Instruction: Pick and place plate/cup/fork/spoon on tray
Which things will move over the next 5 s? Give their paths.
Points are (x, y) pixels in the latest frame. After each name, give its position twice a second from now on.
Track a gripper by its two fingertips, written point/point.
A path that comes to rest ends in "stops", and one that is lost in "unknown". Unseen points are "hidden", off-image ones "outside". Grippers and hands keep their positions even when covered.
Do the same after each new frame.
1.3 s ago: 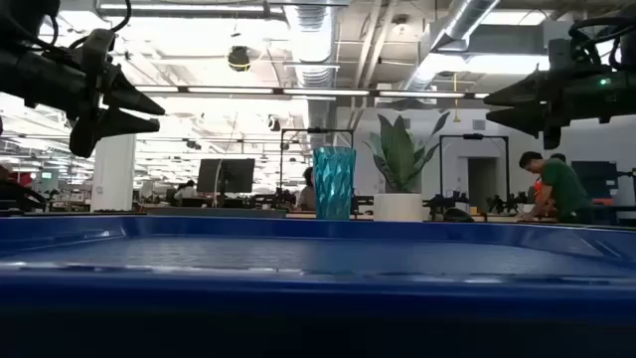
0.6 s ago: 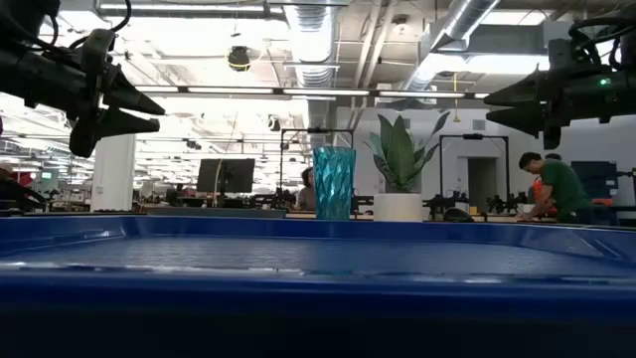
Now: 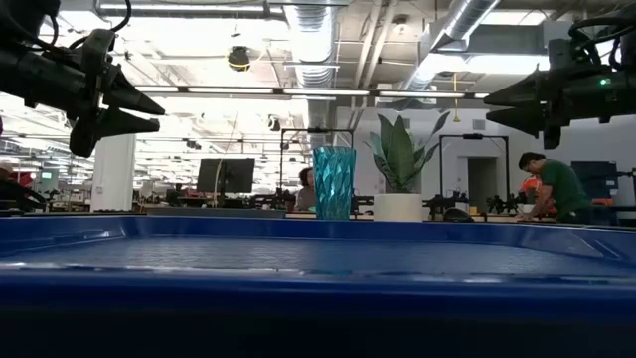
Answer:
robot's left gripper: (159, 130)/(164, 118) (160, 129)/(165, 114) (161, 127)/(166, 110) (158, 127)/(164, 111) (181, 46)/(182, 27) (251, 20)/(262, 10) (302, 104)/(323, 95) (310, 171)/(331, 166) (317, 166)/(327, 163) (323, 143)/(324, 143) (317, 139)/(329, 138)
robot's right gripper: (485, 101)/(488, 118) (485, 101)/(488, 118) (485, 101)/(488, 118) (486, 97)/(487, 122) (498, 50)/(496, 77) (503, 51)/(514, 70) (495, 81)/(508, 97) (495, 80)/(508, 96) (495, 80)/(509, 96) (498, 85)/(511, 101) (498, 85)/(511, 101)

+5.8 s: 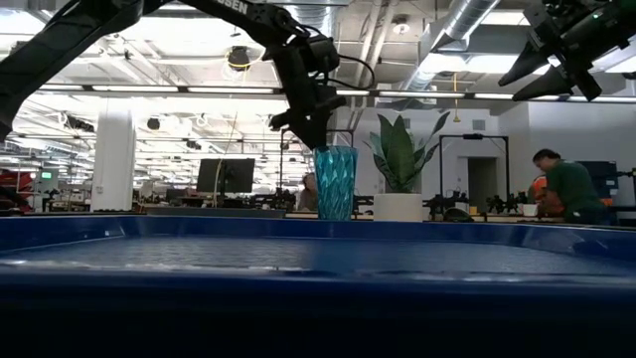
teal faceted cup: (336, 184) (334, 184) (331, 184) (329, 184) (339, 173) (376, 142) (413, 111) (437, 102) (440, 124) (444, 147) (457, 157)
robot's left gripper: (317, 153)/(323, 152) (310, 169)/(322, 169) (318, 160)/(326, 159) (320, 163)/(322, 163) (320, 145)/(320, 145) (349, 109)/(349, 109) (390, 77)/(390, 77) (413, 88)/(413, 88) (414, 94)/(414, 94) (419, 117)/(419, 117) (422, 134)/(422, 134)
robot's right gripper: (498, 85)/(512, 101) (498, 85)/(512, 101) (500, 89)/(514, 104) (500, 89)/(514, 104) (500, 90)/(515, 105) (501, 91)/(515, 105) (502, 92)/(514, 105) (505, 96)/(517, 109) stops

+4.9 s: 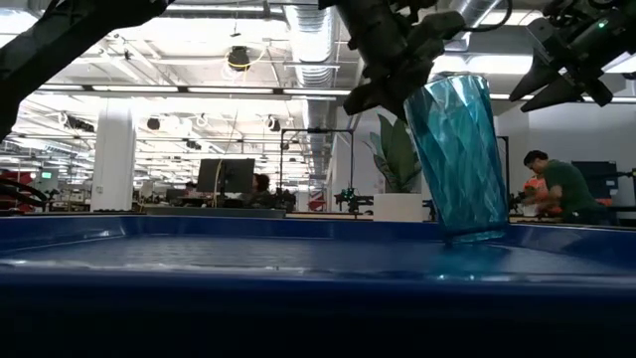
robot's left gripper: (423, 135)/(423, 135) (419, 133)/(419, 133) (416, 136)/(425, 131) (414, 137)/(431, 128) (411, 135)/(433, 121) (385, 64)/(406, 46) (261, 69)/(277, 67) (192, 145)/(210, 147) (177, 196)/(192, 199) (173, 221)/(182, 223) (179, 214)/(180, 214)

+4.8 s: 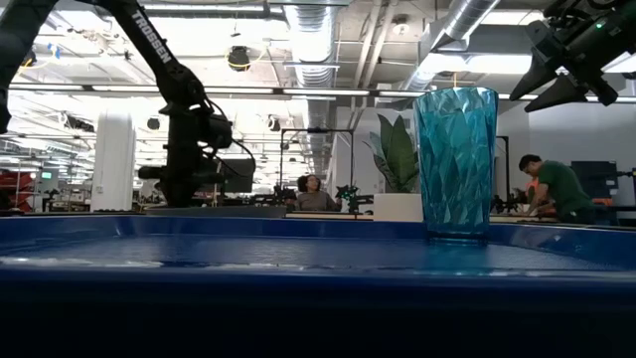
gray-blue plate: (216, 213) (232, 197) (257, 146) (258, 65) (244, 53) (321, 75) (397, 96) (450, 130) (466, 165) (471, 182) (469, 213)
robot's left gripper: (178, 221)/(179, 221) (186, 192)/(187, 192) (208, 139)/(208, 139) (203, 91)/(203, 91) (172, 86)/(172, 86) (161, 128)/(161, 128) (217, 168)/(217, 168) (275, 190)/(275, 190) (280, 190)/(280, 190) (283, 205)/(283, 205) (276, 207)/(286, 203)

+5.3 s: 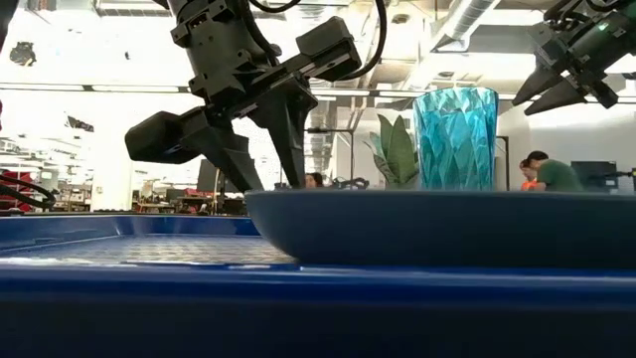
translucent blue spoon: hidden hidden hidden hidden hidden hidden hidden hidden (545, 70) (447, 55) (368, 68)
robot's left gripper: (267, 211)/(297, 199) (247, 141)/(288, 120) (249, 86)/(275, 69) (256, 97)/(278, 83) (258, 106)/(278, 93) (263, 104)/(283, 91) (263, 104)/(283, 91) (264, 104)/(283, 91) (289, 89)/(307, 70) (314, 60)/(326, 39) (300, 40)/(314, 22)
robot's right gripper: (510, 104)/(523, 115) (489, 70)/(495, 87) (607, 110)/(626, 130) outside outside outside outside outside (539, 79)/(540, 80) (424, 41)/(425, 42) (355, 60)/(357, 61)

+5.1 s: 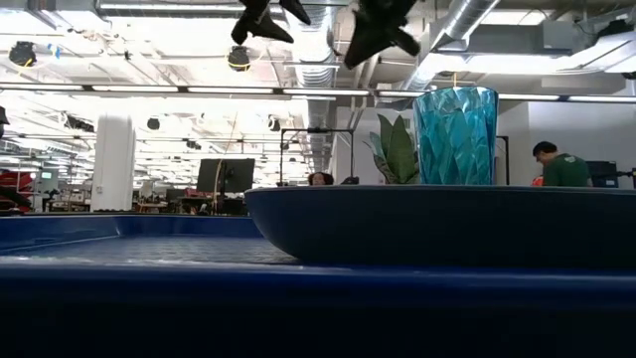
translucent blue spoon: (355, 72) (334, 80) (329, 85) (328, 85) (327, 86) (326, 87) (323, 88) (320, 89) (307, 90) (251, 98) (179, 173)
robot's left gripper: (295, 41)/(310, 25) (292, 47)/(308, 34) (289, 52)/(306, 40) (288, 51)/(305, 37) (293, 56)/(309, 43) (296, 64)/(309, 51) (299, 65)/(305, 59) (302, 62)/(302, 62) (300, 62)/(300, 62) (276, 72)/(276, 72) (251, 110)/(251, 110)
robot's right gripper: (347, 62)/(348, 63) (323, 67)/(324, 68) (321, 75)/(322, 75) (321, 73)/(322, 73) (323, 77)/(324, 78) (320, 73)/(321, 74) (319, 72)/(320, 73) (318, 72)/(322, 75) (337, 71)/(347, 88) outside outside

